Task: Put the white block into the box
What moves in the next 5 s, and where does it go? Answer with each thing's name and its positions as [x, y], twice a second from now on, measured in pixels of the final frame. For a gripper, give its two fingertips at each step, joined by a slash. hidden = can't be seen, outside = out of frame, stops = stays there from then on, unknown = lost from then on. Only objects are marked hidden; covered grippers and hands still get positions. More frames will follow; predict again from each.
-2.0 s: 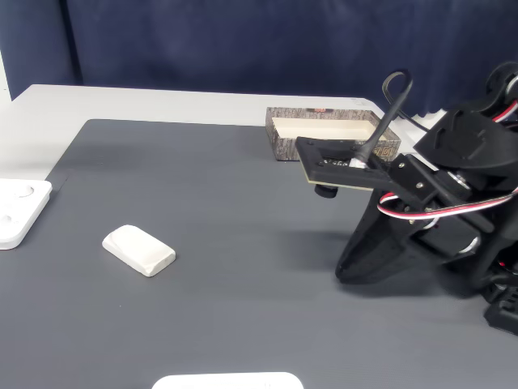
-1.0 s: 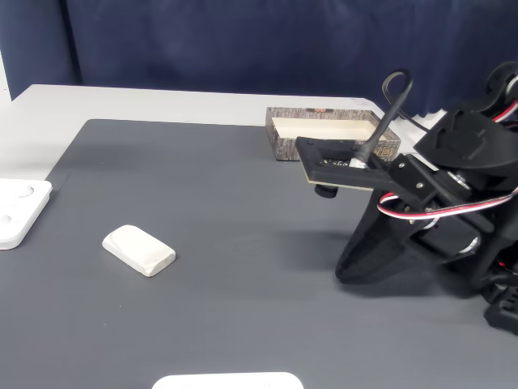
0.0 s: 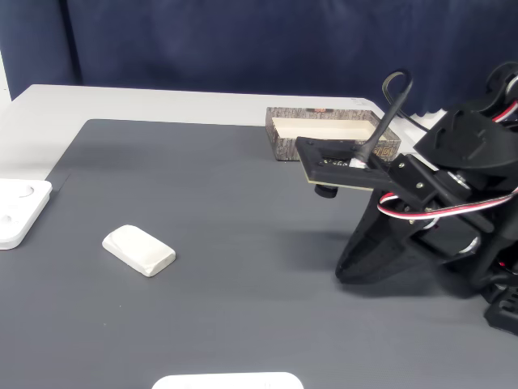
gripper: [363, 291]/[362, 291] [363, 291]/[362, 291] [368, 288]/[368, 288] [361, 259]/[361, 259] [320, 242]/[320, 242] [254, 240]/[254, 240] [209, 243]/[209, 243] [169, 244]/[169, 244] [152, 242]/[152, 242] [161, 245]/[161, 245] [159, 246]/[159, 246]

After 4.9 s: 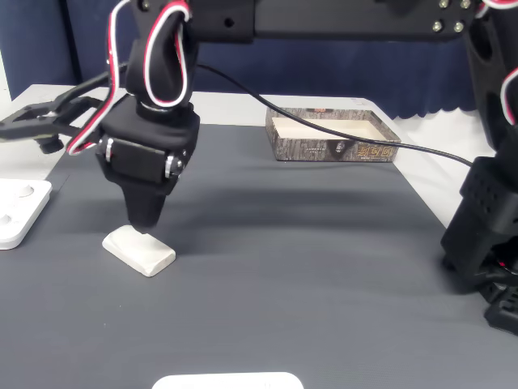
gripper: [159, 247]/[159, 246] [157, 242]/[157, 242] [152, 234]/[152, 234] [157, 238]/[156, 238] [165, 235]/[148, 236] [164, 236]/[126, 238] [167, 243]/[130, 246] [163, 248]/[124, 251] [156, 251]/[115, 254] [159, 251]/[118, 254] [167, 251]/[128, 259]

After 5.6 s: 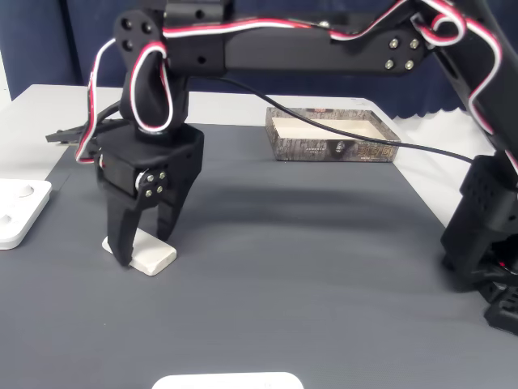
white block: [139, 250] [140, 249] [141, 248] [151, 249] [194, 207] [241, 151] [275, 139] [309, 128] [327, 116] [337, 113] [335, 113]
gripper: [167, 254]/[130, 262] [159, 257]/[122, 263] [159, 257]/[135, 261] [171, 258]/[150, 262] [213, 210]/[191, 212] [259, 156]/[238, 155] [294, 133]/[276, 129] [317, 130]/[305, 124] [328, 107]/[322, 100] [337, 113]/[335, 107] [329, 108]/[336, 104]

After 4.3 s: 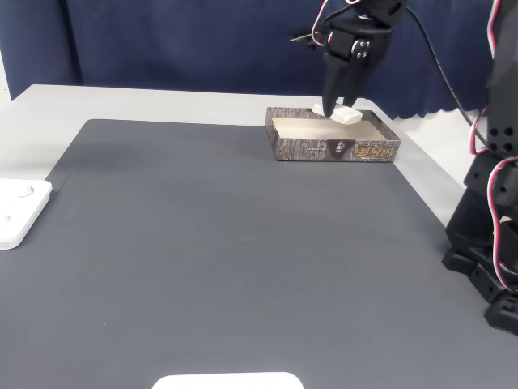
white block: [338, 113] [335, 113] [334, 113] [330, 124] [326, 133] [325, 139] stops
gripper: [338, 111]/[334, 105] [331, 111]/[335, 106] [327, 111]/[336, 108] [323, 121]/[332, 119] [319, 128]/[328, 126] [318, 125]/[342, 118] [315, 110]/[339, 102] [314, 82]/[334, 73] [314, 90]/[315, 89] [311, 131]/[311, 131] [319, 165]/[319, 165]

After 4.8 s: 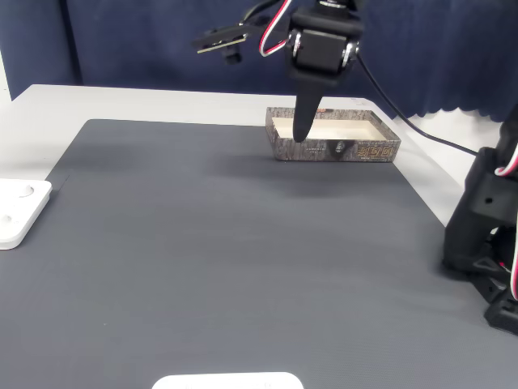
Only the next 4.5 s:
gripper: [312, 150]/[311, 150] [350, 201]/[349, 201] [377, 241]/[377, 241] [388, 277]/[388, 277] [390, 289]/[389, 289] [374, 299]/[374, 299] stops

